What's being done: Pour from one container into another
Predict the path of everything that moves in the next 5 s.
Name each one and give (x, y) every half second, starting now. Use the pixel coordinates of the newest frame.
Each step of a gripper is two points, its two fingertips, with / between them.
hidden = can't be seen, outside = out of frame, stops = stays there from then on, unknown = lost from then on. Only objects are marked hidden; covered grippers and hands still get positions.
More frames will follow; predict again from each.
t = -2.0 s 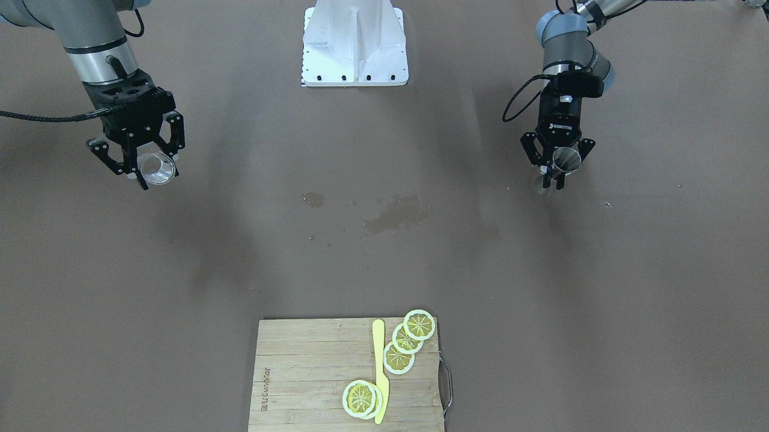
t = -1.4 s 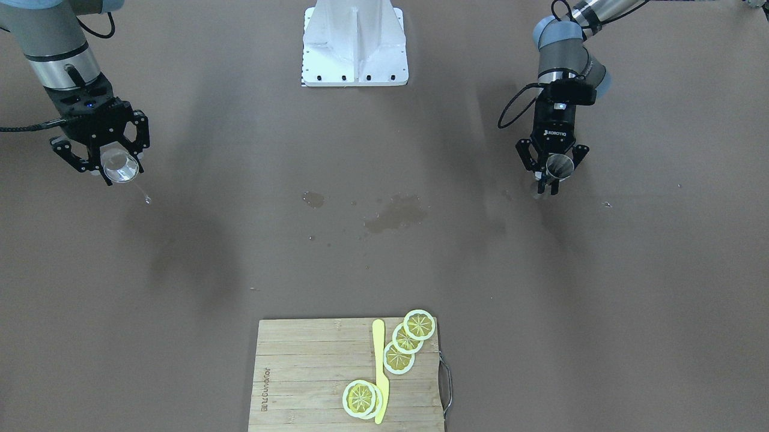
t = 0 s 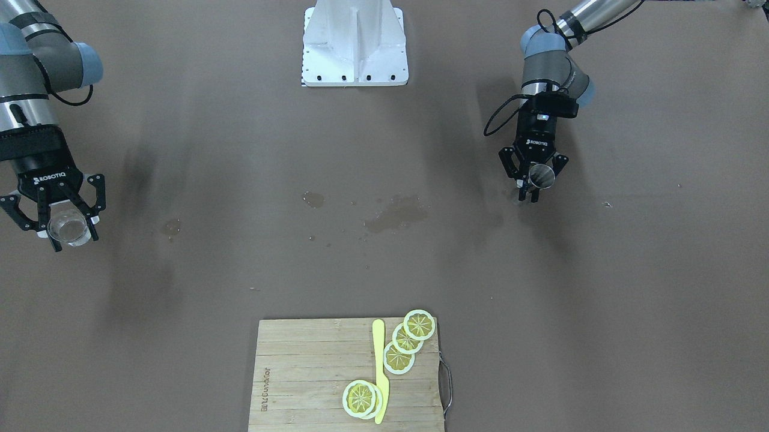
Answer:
small clear glass cup: (70, 227) (60, 220) (50, 213) (50, 202) (57, 186) (59, 172) (62, 161) (67, 171) (72, 181) (74, 187) (73, 188)
steel jigger: (536, 182) (532, 185) (527, 187) (525, 189) (523, 192) (522, 195) stops
robot's left gripper: (532, 203)/(522, 201) (528, 205)/(518, 204) (524, 207)/(514, 205) (522, 209)/(512, 207) (522, 210)/(513, 209) stops
robot's right gripper: (94, 240)/(61, 250) (67, 245)/(34, 252) (68, 226)/(35, 233) (66, 223)/(33, 228) (84, 197)/(54, 200) (85, 177)/(56, 178) (77, 175)/(50, 178) (80, 187)/(55, 189) (88, 200)/(64, 202) (88, 201)/(63, 203) (79, 187)/(31, 188)

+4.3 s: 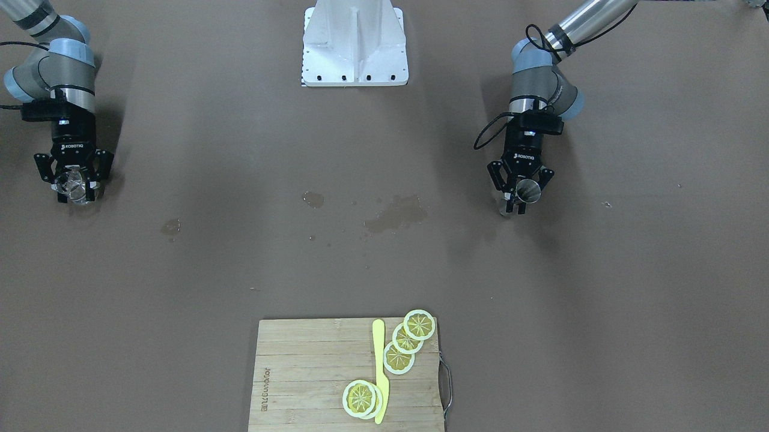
robot's left gripper: (519, 215)/(510, 214) (519, 215)/(510, 214) (520, 216)/(511, 215) (518, 216)/(507, 214) (531, 212)/(493, 206) (532, 212)/(492, 205) (546, 208)/(505, 201) (554, 186)/(514, 178) (532, 159)/(494, 151) (528, 147)/(488, 138) (526, 136)/(484, 125)
robot's right gripper: (90, 201)/(65, 203) (86, 192)/(41, 194) (60, 173)/(10, 175) (60, 173)/(8, 176) (76, 171)/(18, 175) (74, 171)/(14, 175) (68, 167)/(12, 171) (47, 162)/outside (9, 162)/outside outside outside

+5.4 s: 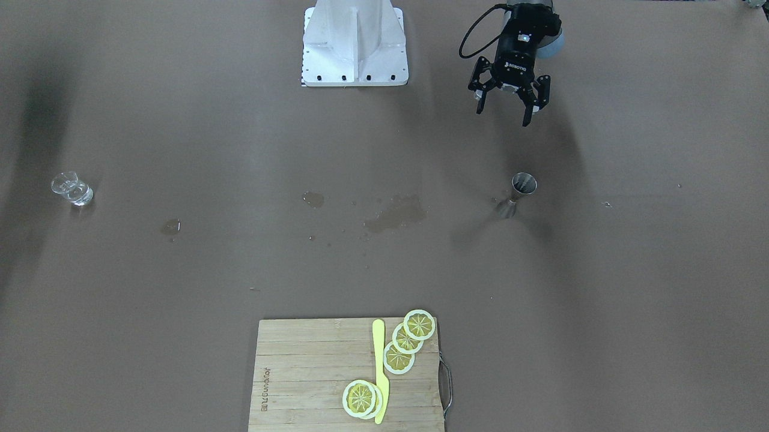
robot's left gripper: (524, 125)/(481, 113) (518, 119)/(473, 106) (514, 119)/(470, 106) (513, 120)/(468, 106) (512, 121)/(468, 108) (507, 123)/(463, 110) (501, 126)/(455, 113) (496, 135)/(450, 121) (508, 147)/(460, 132) (528, 164)/(479, 148) (544, 177)/(492, 161)

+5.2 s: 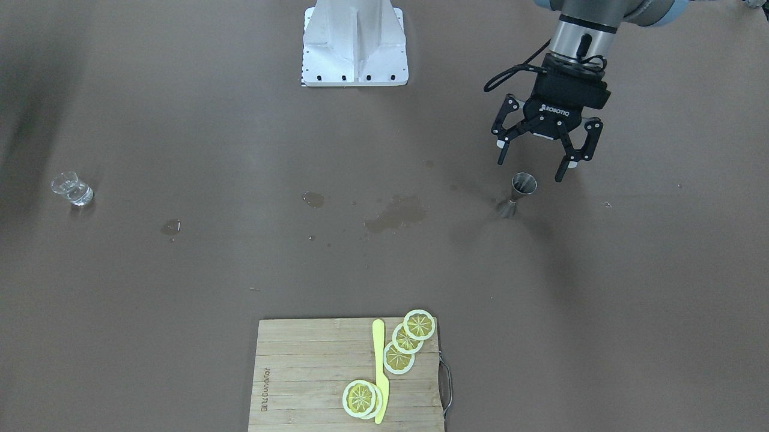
robot's left gripper: (554, 181)/(501, 165) (596, 198)/(543, 181) (652, 207)/(601, 195) (722, 218)/(676, 208) outside/(758, 185) outside outside outside outside outside outside

